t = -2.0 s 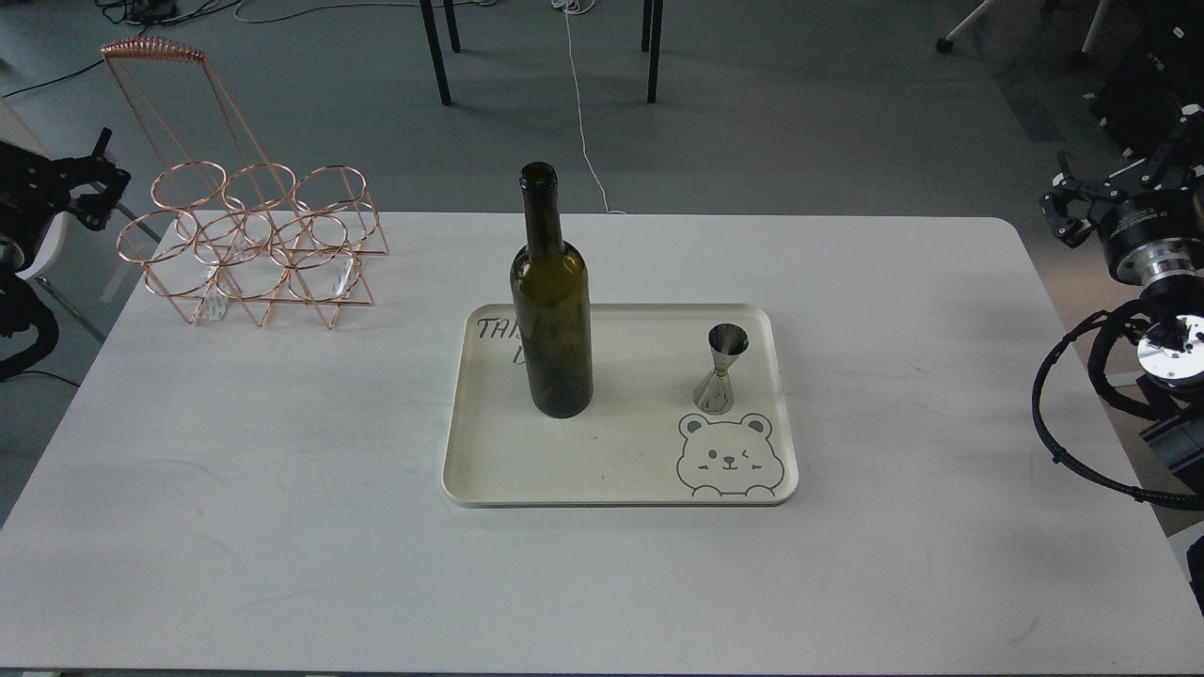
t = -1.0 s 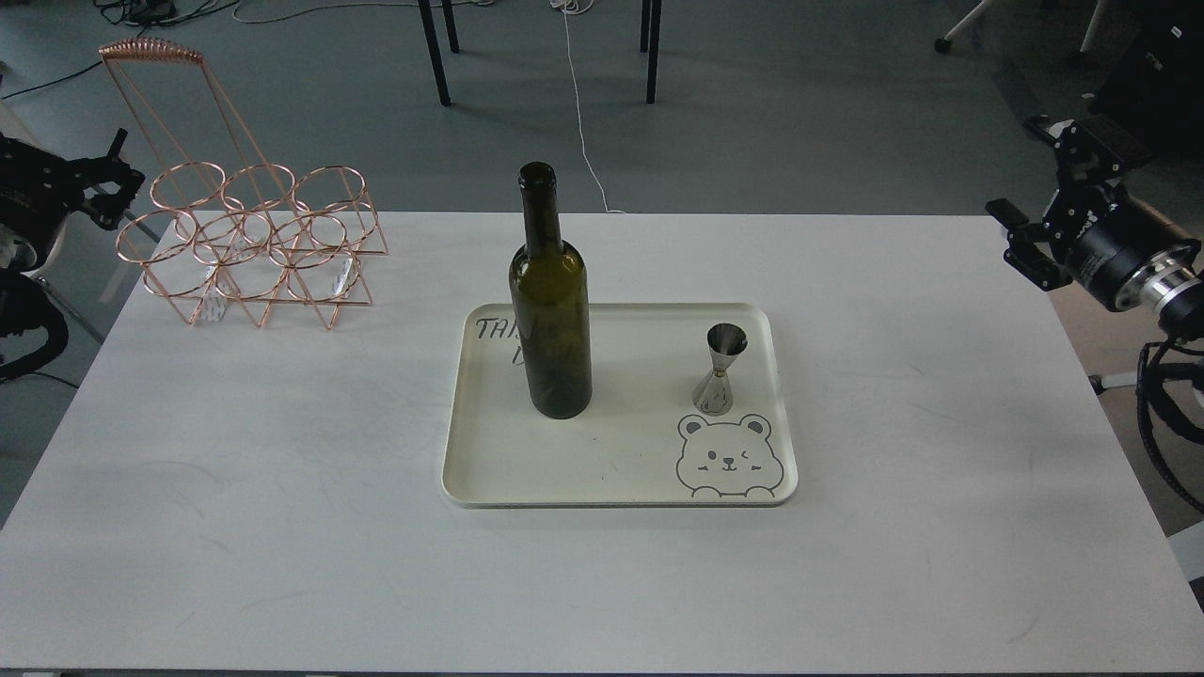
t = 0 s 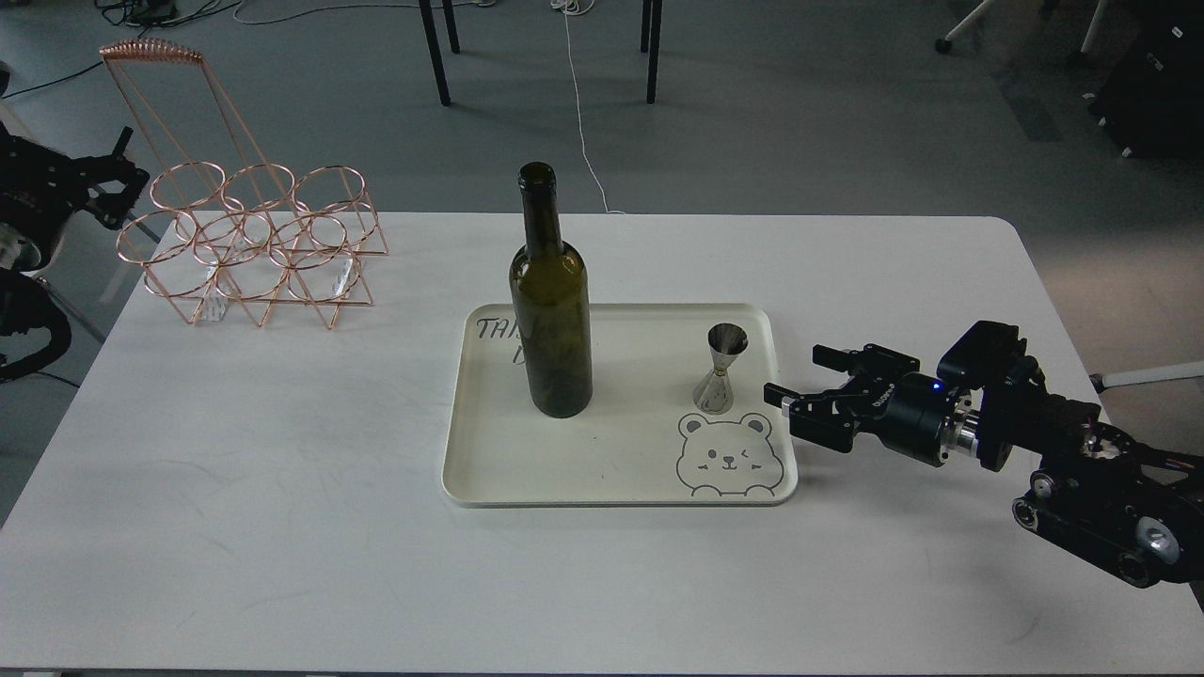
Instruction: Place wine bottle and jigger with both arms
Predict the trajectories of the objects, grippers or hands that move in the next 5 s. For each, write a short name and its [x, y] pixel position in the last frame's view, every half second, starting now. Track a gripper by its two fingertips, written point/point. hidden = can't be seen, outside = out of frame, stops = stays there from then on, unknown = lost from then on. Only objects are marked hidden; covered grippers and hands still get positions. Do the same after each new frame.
steel jigger: [720, 369] [720, 369] [719, 370] [743, 326] [939, 307] [969, 347] [945, 365] stops
robot's left gripper: [5, 82]/[118, 127] outside/[100, 124] outside/[91, 123] outside/[87, 120] outside/[70, 115] outside/[77, 114] outside/[75, 113] outside/[53, 104] outside/[87, 111] [245, 49]/[245, 133] [512, 205]/[453, 183]
robot's right gripper: [772, 391]/[815, 359] [696, 385]/[718, 362] [702, 372]/[706, 367] [734, 323]/[736, 321] [920, 299]/[924, 297] [951, 345]/[965, 340] [922, 368]/[957, 356] [978, 401]/[1036, 389] [1149, 194]/[1180, 238] outside/[1172, 59] outside/[1180, 34]

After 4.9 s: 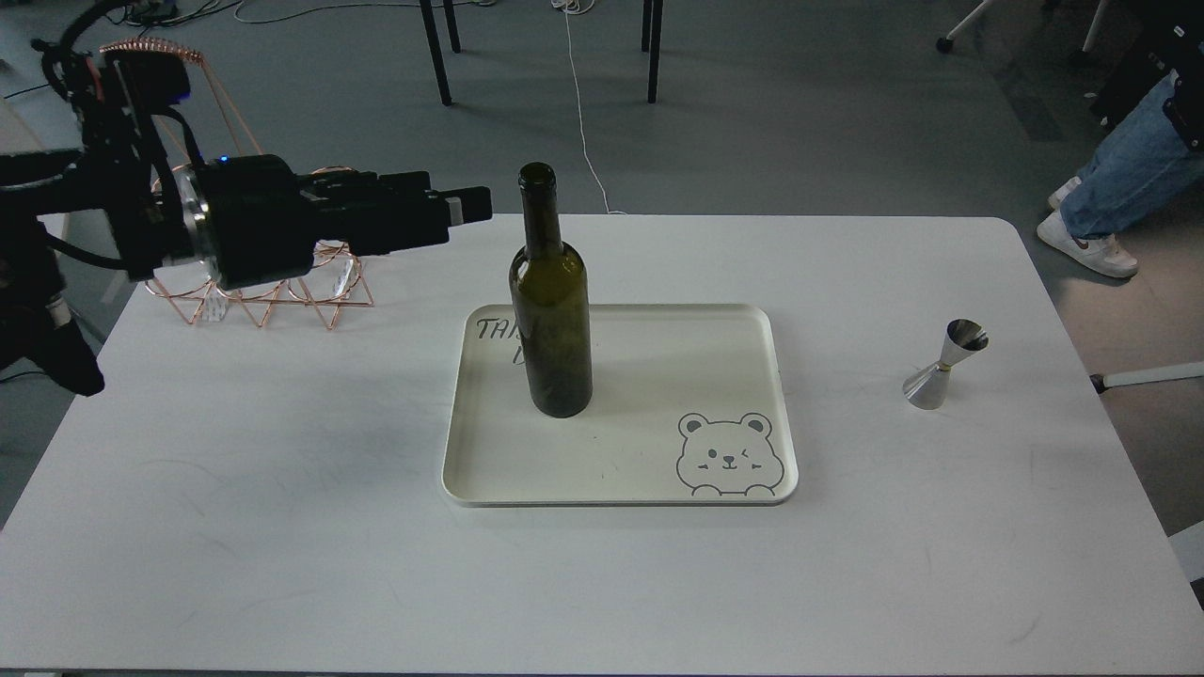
dark green wine bottle: [551, 305] [551, 305] [551, 305] [499, 229] [329, 147] [260, 128] [243, 124] [250, 122] [259, 130] [283, 171] [296, 199]
robot's left gripper: [485, 191]/[429, 182] [582, 241]/[521, 191] [588, 213]/[574, 202] [516, 87]/[509, 83] outside outside outside outside outside [275, 35]/[258, 33] [291, 82]/[268, 79]
robot's right gripper: outside/[1179, 35] outside/[1185, 25] outside/[1198, 29] outside/[1202, 23] outside outside outside outside stops

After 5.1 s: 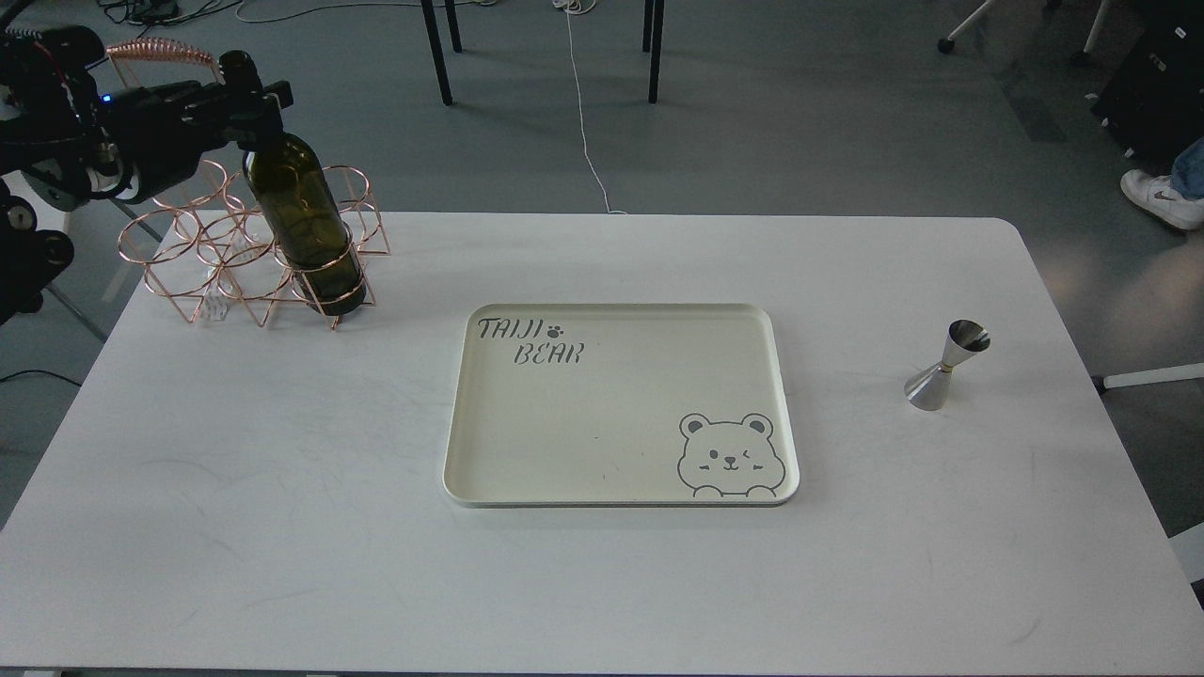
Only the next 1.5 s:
robot's left gripper: [292, 88]/[266, 84] [289, 49]/[219, 53] outside outside

